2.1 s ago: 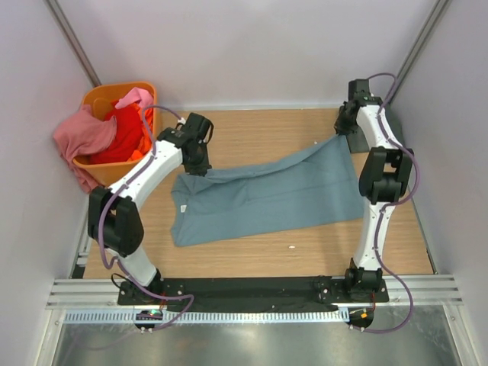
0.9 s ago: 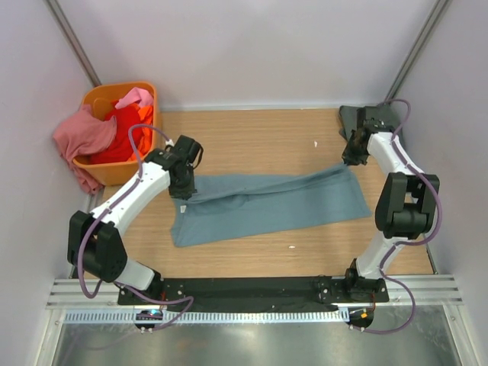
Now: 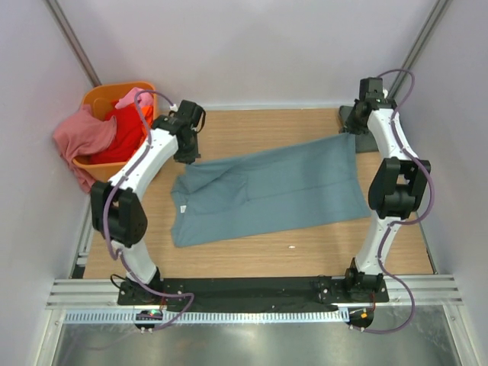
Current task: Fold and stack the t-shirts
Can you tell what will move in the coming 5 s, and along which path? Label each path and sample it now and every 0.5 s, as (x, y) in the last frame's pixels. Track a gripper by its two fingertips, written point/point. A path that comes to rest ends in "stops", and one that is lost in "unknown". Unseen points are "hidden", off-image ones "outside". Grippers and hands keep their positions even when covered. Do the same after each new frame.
blue-grey t-shirt: (273, 191) (272, 195) (270, 200) (269, 203) (269, 203) (267, 199) (265, 194) (265, 192) (265, 192) (265, 191) (255, 198)
robot's left gripper: (188, 163)/(189, 163) (188, 164)/(188, 164) (184, 190)/(184, 190) (190, 197)/(191, 197) (178, 208)/(201, 208) (189, 210)/(207, 207) (199, 191)/(216, 188) (224, 138)/(242, 133) (216, 107)/(240, 101) (198, 197)/(222, 194) (193, 202)/(218, 198)
robot's right gripper: (350, 132)/(350, 132) (346, 141)/(347, 141) (350, 162)/(350, 162) (354, 174)/(354, 174) (351, 169)/(370, 177) (325, 161)/(337, 168) (312, 183)/(326, 191) (252, 226)/(269, 233) (282, 144)/(305, 151) (301, 192)/(321, 197) (300, 221)/(301, 221)

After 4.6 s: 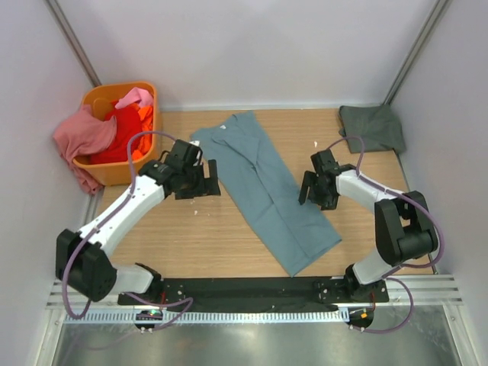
blue-grey t-shirt: (265, 191) (251, 200) (238, 210) (238, 210) (238, 210) (241, 202) (247, 188) stops
robot's left gripper: (195, 196)/(220, 193) (193, 203)/(217, 200) (189, 213)/(213, 209) (190, 231)/(213, 226) (191, 233)/(213, 229) (196, 227)/(216, 224) (198, 226)/(217, 223) (197, 245)/(214, 243) (208, 251)/(225, 250) (209, 254)/(225, 252) (215, 253)/(221, 253)
robot's right gripper: (302, 203)/(322, 208) (281, 232)/(281, 232) (259, 212)/(281, 214) (259, 155)/(278, 161) (264, 137)/(270, 139) (269, 125)/(269, 125) (272, 112)/(286, 121) (271, 162)/(286, 164) (275, 242)/(283, 243) (267, 252)/(278, 252) (274, 253)/(275, 253)

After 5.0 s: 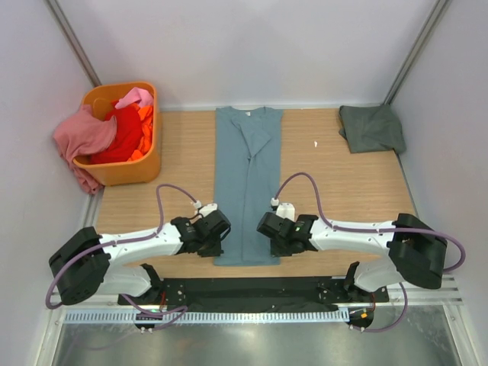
blue-grey t-shirt: (247, 187) (251, 190) (252, 191) (252, 191) (252, 191) (251, 182) (250, 172) (250, 167) stops
robot's left gripper: (218, 253)/(219, 253) (218, 253)/(218, 253) (212, 256)/(223, 254) (204, 262)/(218, 260) (220, 260)/(220, 260) (217, 252)/(217, 252) (214, 200)/(214, 200) (216, 180)/(216, 180) (220, 167)/(221, 167) (206, 152)/(224, 150) (210, 190)/(224, 188)
robot's right gripper: (275, 253)/(276, 253) (287, 257)/(288, 257) (281, 261)/(301, 263) (284, 264)/(298, 266) (287, 265)/(287, 265) (279, 246)/(279, 246) (280, 195)/(280, 195) (278, 176)/(278, 176) (278, 172)/(282, 172) (278, 124)/(297, 126) (277, 187)/(278, 187)

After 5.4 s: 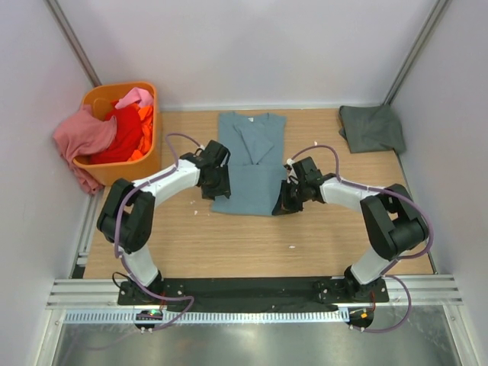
blue-grey t-shirt: (250, 164) (250, 164) (251, 164) (251, 165) (251, 165) (251, 165) (252, 170) (254, 185) (251, 185) (252, 183) (252, 176)
robot's left gripper: (216, 198)/(228, 196) (208, 207)/(220, 205) (207, 207)/(219, 206) (195, 209)/(217, 205) (199, 212)/(221, 207) (208, 210)/(220, 207) (220, 211)/(220, 211) (216, 207)/(216, 207) (212, 178)/(213, 178) (222, 156)/(223, 156) (225, 146)/(226, 146)
robot's right gripper: (274, 213)/(274, 213) (272, 214)/(272, 214) (294, 213)/(299, 214) (287, 210)/(302, 214) (276, 210)/(289, 214) (274, 209)/(279, 211) (281, 215)/(281, 215) (289, 208)/(289, 209) (285, 185)/(285, 185) (289, 171)/(289, 171) (286, 157)/(286, 157)

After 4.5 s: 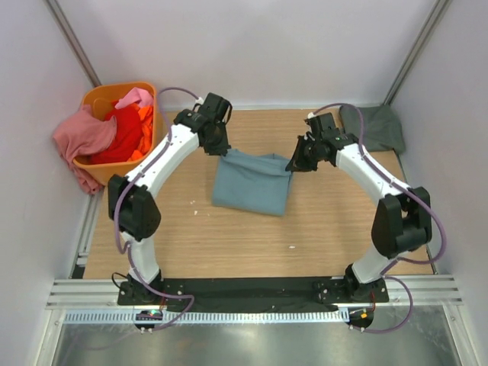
blue-grey t-shirt: (252, 183) (252, 175) (253, 173) (254, 172) (254, 172) (254, 172) (259, 167) (308, 134) (333, 131) (364, 120) (371, 128)
robot's left gripper: (223, 154)/(224, 153) (225, 146)/(226, 146) (213, 137)/(227, 131) (207, 140)/(222, 136) (190, 182)/(207, 181) (169, 195)/(186, 193) (158, 204)/(177, 202) (147, 207)/(167, 203) (147, 207)/(166, 202) (144, 206)/(162, 201) (144, 206)/(161, 201)
robot's right gripper: (289, 169)/(289, 169) (285, 156)/(286, 156) (282, 130)/(297, 139) (288, 139)/(303, 149) (284, 157)/(296, 167) (277, 157)/(282, 161) (280, 154)/(280, 154) (328, 112)/(329, 112) (349, 109)/(350, 109) (386, 94)/(387, 95) (399, 90)/(419, 103)

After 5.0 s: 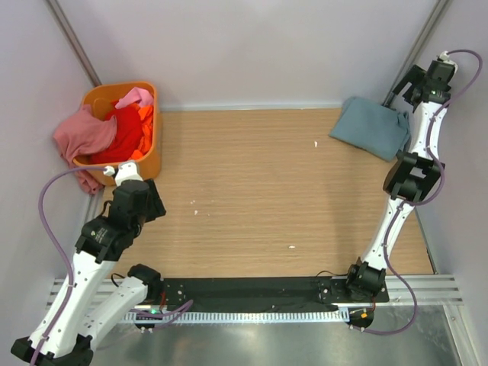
blue-grey t-shirt: (371, 128) (371, 128) (371, 128) (371, 128) (354, 128) (304, 133) stops
robot's right gripper: (399, 91)/(420, 104) (381, 90)/(399, 104) (356, 116)/(373, 128) (366, 112)/(383, 124) (339, 122)/(355, 132) (292, 128)/(308, 136) (304, 123)/(322, 130) (332, 130)/(349, 141) (332, 135)/(347, 146) (333, 136)/(346, 145) (338, 139)/(339, 139)

